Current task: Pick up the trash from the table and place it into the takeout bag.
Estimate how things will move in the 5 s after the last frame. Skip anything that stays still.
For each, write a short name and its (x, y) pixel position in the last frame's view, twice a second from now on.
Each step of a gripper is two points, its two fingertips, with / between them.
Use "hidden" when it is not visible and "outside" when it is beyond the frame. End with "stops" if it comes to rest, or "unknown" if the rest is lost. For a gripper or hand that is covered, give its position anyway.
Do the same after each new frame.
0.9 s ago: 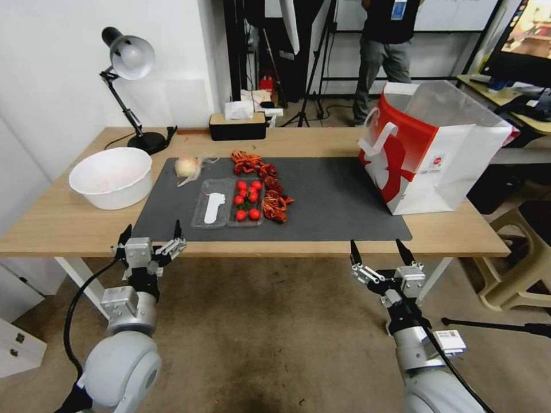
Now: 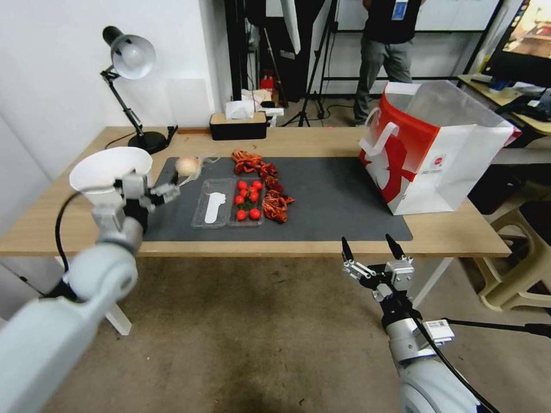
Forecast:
crumpled plastic wrap with beige food scrap: (190, 167) (190, 167) (190, 167) (190, 167) (190, 167) (190, 166) (190, 163) (209, 130) (320, 82) (415, 53) (443, 94)
robot's left gripper: (138, 181)/(179, 183) (159, 151)/(194, 152) (164, 141)/(196, 141) (168, 149)/(199, 147) (175, 162)/(204, 159) (176, 164)/(195, 161) (185, 163)/(189, 162) (220, 117)/(222, 117) (316, 69)/(318, 70) (414, 47)/(416, 48) (435, 99)/(438, 101)
robot's right gripper: (388, 235)/(345, 238) (386, 235)/(344, 238) (391, 237)/(349, 239) (392, 236)/(350, 239) (394, 237)/(351, 239) (393, 239)/(351, 242) (393, 241)/(351, 243) (394, 239)/(351, 241) (396, 241)/(352, 242) (399, 244)/(355, 245) (399, 248)/(355, 249)

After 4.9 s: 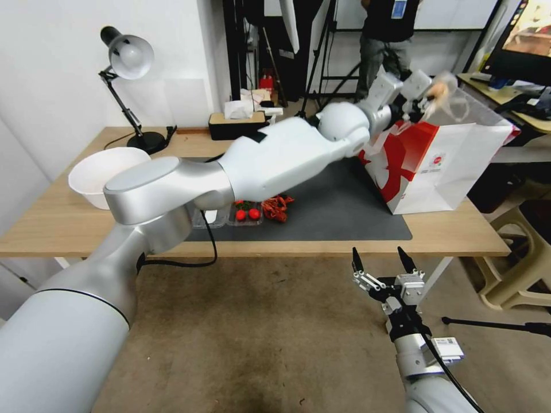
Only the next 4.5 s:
robot's left gripper: (436, 96)/(438, 97) (434, 81)/(453, 92) (408, 64)/(449, 83) (326, 78)/(365, 89) (254, 115)/(291, 127) (192, 172)/(231, 177) (155, 223)/(198, 224) (144, 253)/(189, 250) (149, 264)/(192, 261) (149, 263)/(192, 260)
robot's right gripper: (399, 247)/(356, 248) (398, 250)/(354, 251) (397, 252)/(354, 252) (396, 255)/(353, 255) (396, 251)/(352, 252) (390, 247)/(346, 249) (391, 244)/(347, 247) (395, 249)/(352, 250) (391, 259)/(350, 260) (391, 259)/(350, 260)

